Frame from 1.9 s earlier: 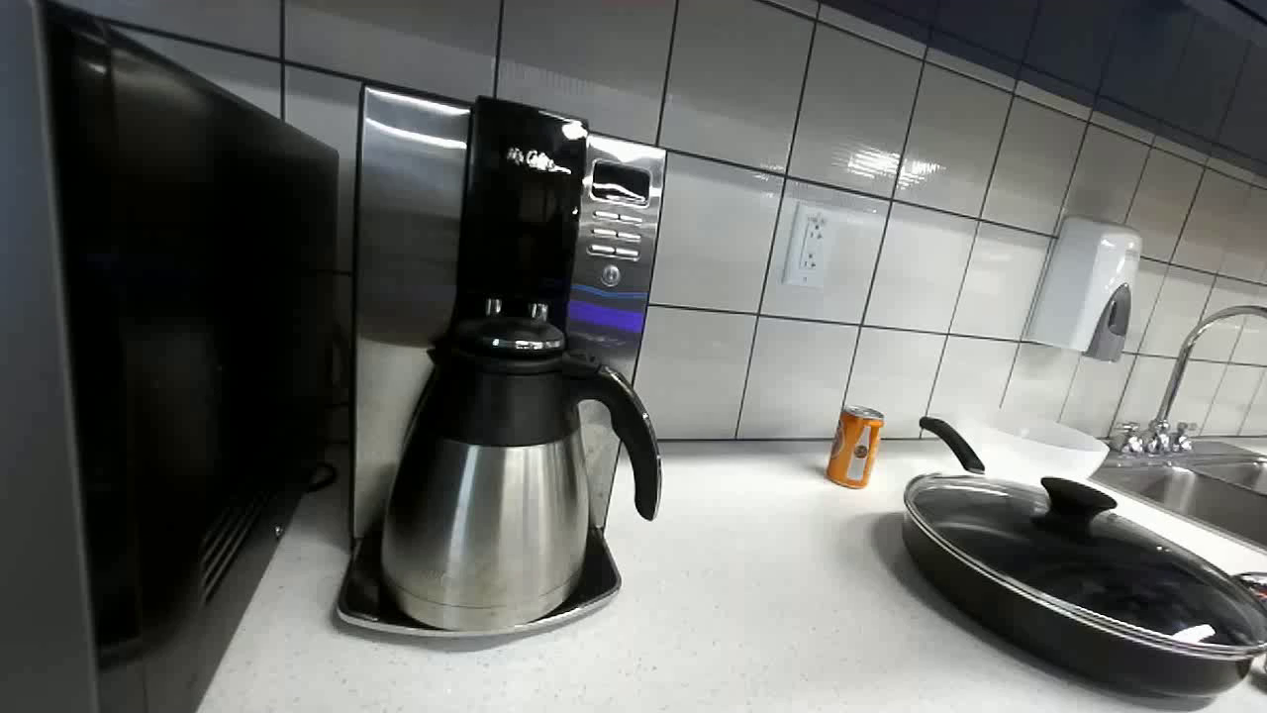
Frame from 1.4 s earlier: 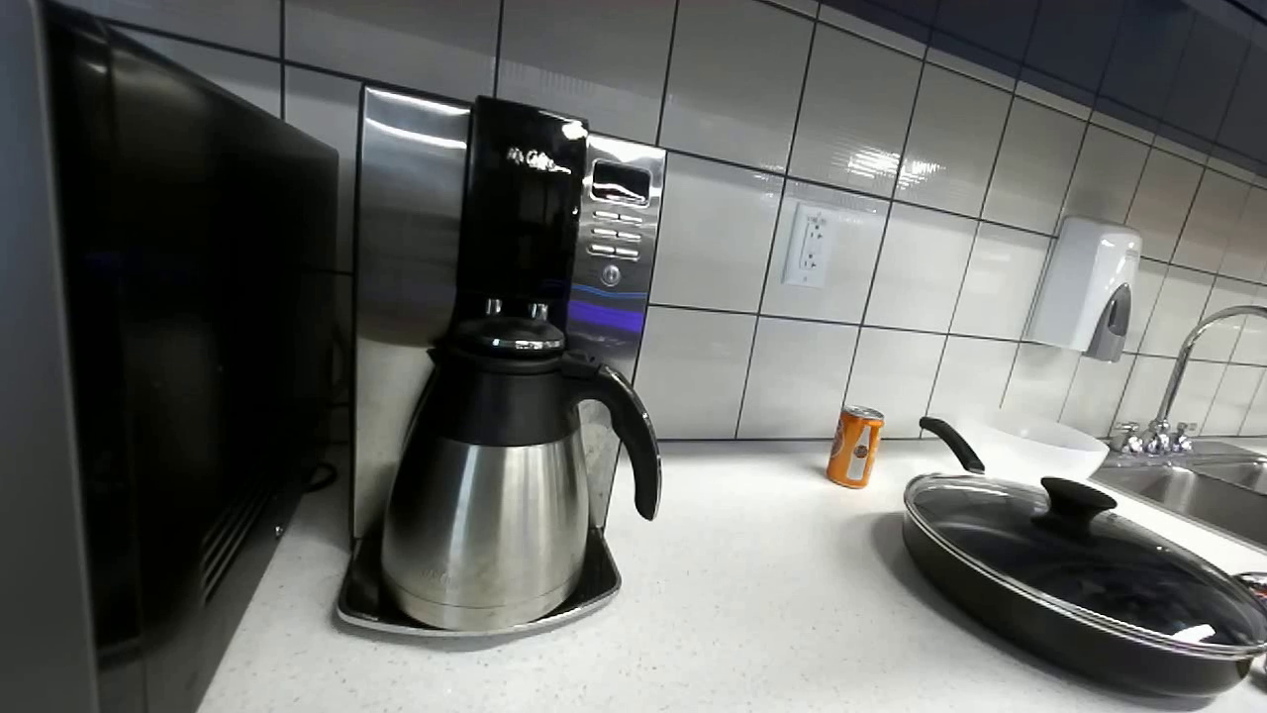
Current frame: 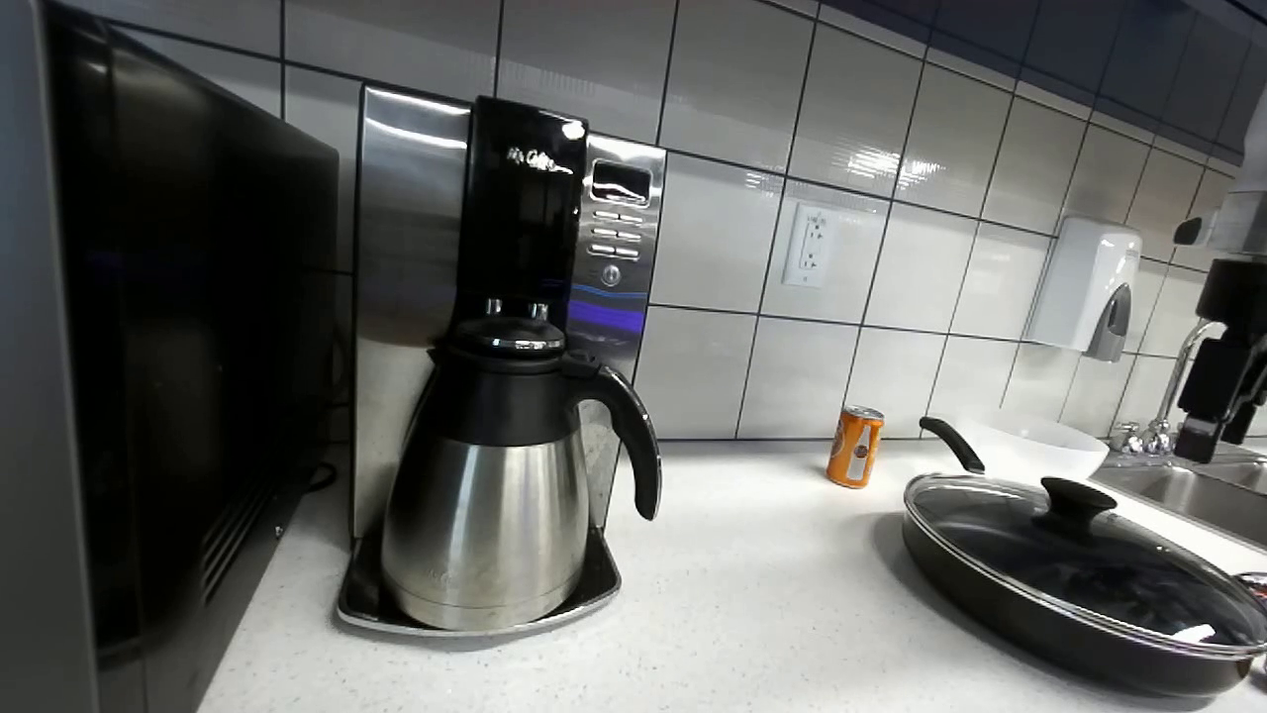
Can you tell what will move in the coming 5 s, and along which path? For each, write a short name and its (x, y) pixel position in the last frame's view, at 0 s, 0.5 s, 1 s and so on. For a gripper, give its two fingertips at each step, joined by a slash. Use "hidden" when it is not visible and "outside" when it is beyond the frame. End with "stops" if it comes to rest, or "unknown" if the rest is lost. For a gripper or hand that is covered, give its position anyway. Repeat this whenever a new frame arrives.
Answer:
glass lid with black knob: (1085, 560) (1085, 560) (1085, 560) (1085, 560) (1085, 560) (1085, 560) (1085, 557) (1081, 542) (1072, 527) (1060, 522) (1027, 533)
gripper: (1220, 440)/(1196, 460) (1156, 462)/(1135, 479) (1112, 481)/(1094, 501) (1085, 493)/(1066, 514) (1066, 487)/(1048, 508) (1058, 496)/(1046, 511) (1059, 495)/(1048, 511) (1059, 482)/(1049, 499) (1049, 459)/(1040, 476) (1034, 453)/(1028, 469) (997, 458)/(992, 476)

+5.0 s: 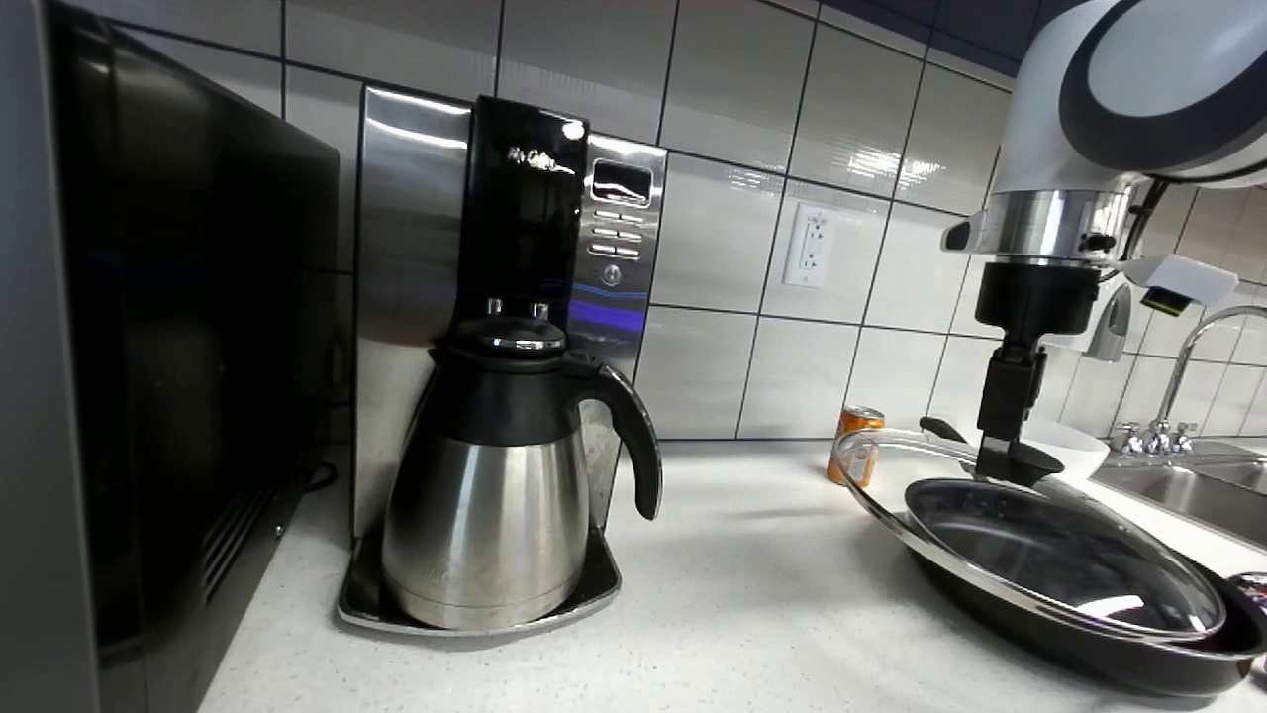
glass lid with black knob: (1027, 533) (984, 553) (948, 590) (908, 623) (870, 655) (849, 680) stops
gripper: (997, 458)/(992, 476) (950, 465)/(944, 488) (908, 487)/(906, 516) (872, 526)/(871, 562) (848, 558)/(845, 597) (833, 584)/(829, 624) (832, 586)/(828, 625) (832, 592)/(828, 631) (828, 577)/(821, 628) (836, 538)/(829, 588) (884, 473)/(878, 508)

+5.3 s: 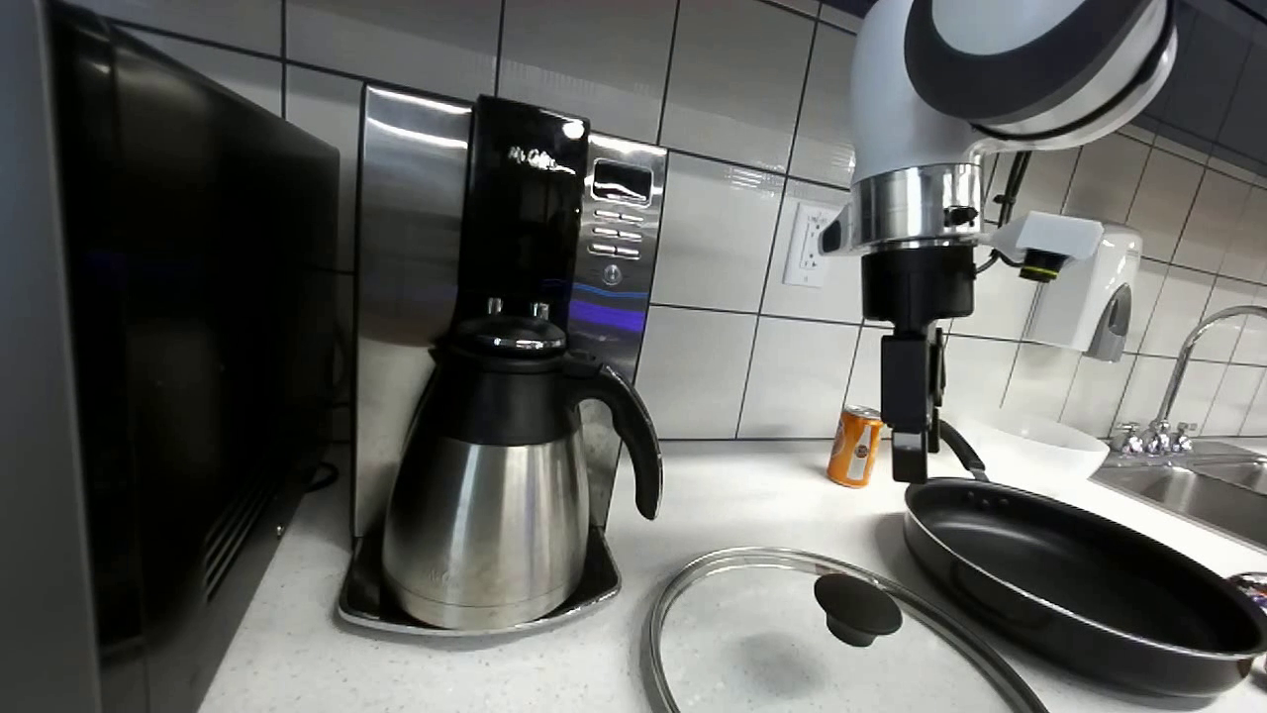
gripper: (918, 452)/(912, 481) (993, 444)/(983, 467) (1069, 449)/(1055, 467) (1151, 462)/(1129, 475) (1234, 484)/(1200, 492) outside/(1241, 499) outside/(1249, 527) outside/(1227, 539) (1253, 533)/(1194, 539) (1210, 535)/(1155, 542) (1180, 545)/(1128, 552)

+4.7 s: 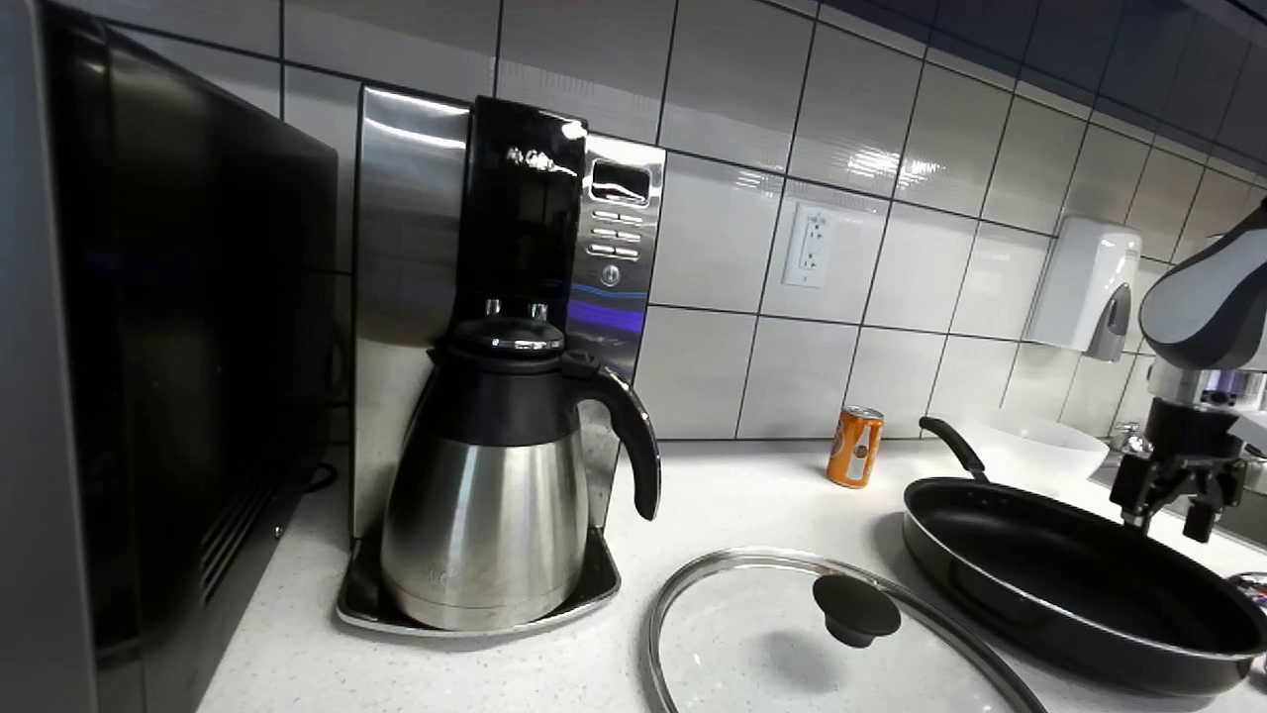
green and white snack packet: hidden hidden hidden hidden (1158, 529) (1147, 498) (1089, 490) (1026, 502) (996, 533) (995, 554) (993, 576)
gripper: (1192, 539)/(1139, 546) (1174, 549)/(1122, 557) (1152, 555)/(1120, 560) (1143, 554)/(1122, 557) (1148, 525)/(1127, 528) (1140, 491)/(1120, 494) (1079, 481)/(1061, 486) (1009, 490)/(993, 497) (967, 518)/(954, 527) (963, 539)/(952, 551) (973, 547)/(957, 564)

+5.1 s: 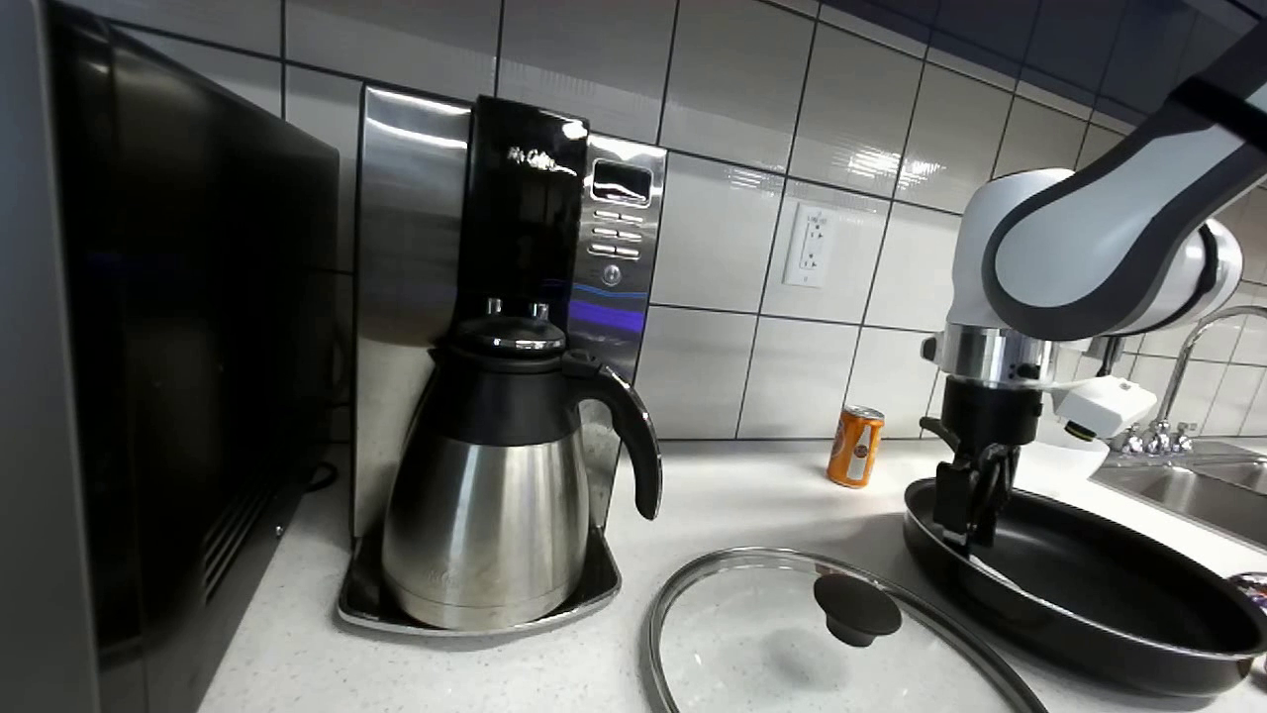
gripper: (976, 543)/(957, 565) (1004, 520)/(978, 546) (1068, 507)/(1046, 532) (1153, 514)/(1129, 537) (1246, 542)/(1224, 567) outside outside outside outside outside outside

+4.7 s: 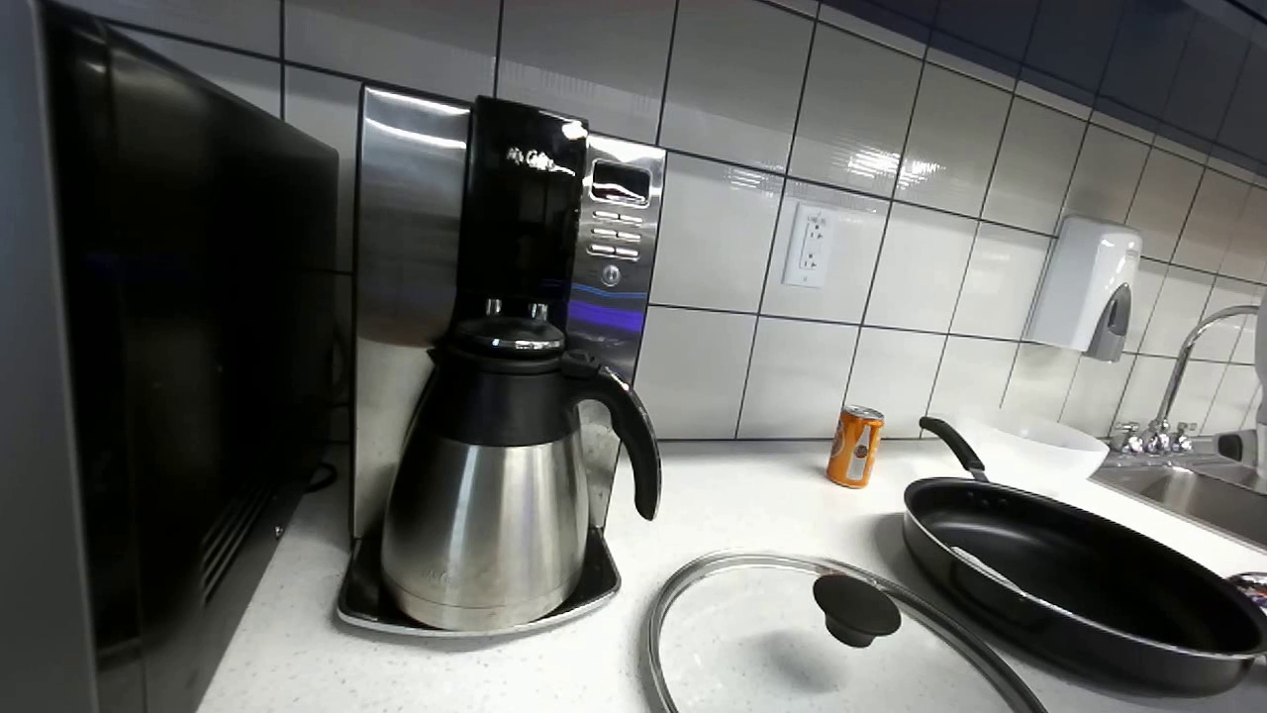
yellow wrapped snack bar: hidden hidden hidden (1259, 569) (1205, 542) (1128, 541) (1061, 551) (1031, 573) (1022, 573) stops
gripper: outside outside outside (1263, 560)/(1251, 575) (1182, 522)/(1169, 536) (1103, 522)/(1090, 536) (1039, 533)/(1027, 546) (1009, 555)/(995, 568) (999, 548)/(977, 568) (1026, 522)/(991, 550) (1102, 510)/(1062, 532)

